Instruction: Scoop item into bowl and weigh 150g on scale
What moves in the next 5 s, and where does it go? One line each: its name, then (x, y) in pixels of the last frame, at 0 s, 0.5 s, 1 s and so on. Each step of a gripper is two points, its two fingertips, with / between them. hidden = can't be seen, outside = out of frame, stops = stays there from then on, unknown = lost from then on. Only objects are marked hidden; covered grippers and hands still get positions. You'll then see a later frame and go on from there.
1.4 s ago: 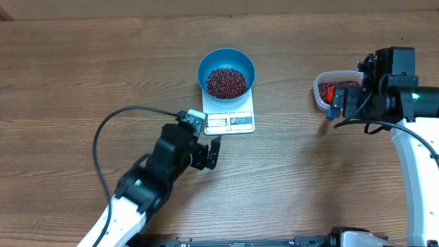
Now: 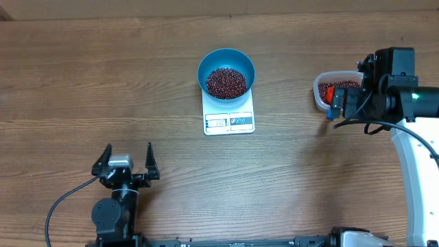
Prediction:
robot's right gripper: (335, 105)/(374, 108) (335, 105)/(374, 108) (335, 105)/(374, 108) (335, 104)/(374, 107) (323, 74)/(361, 74) (317, 99)/(352, 96) (310, 127)/(343, 122) (307, 138)/(339, 133) (307, 142)/(341, 136) (300, 146)/(335, 134) (300, 147)/(335, 134)

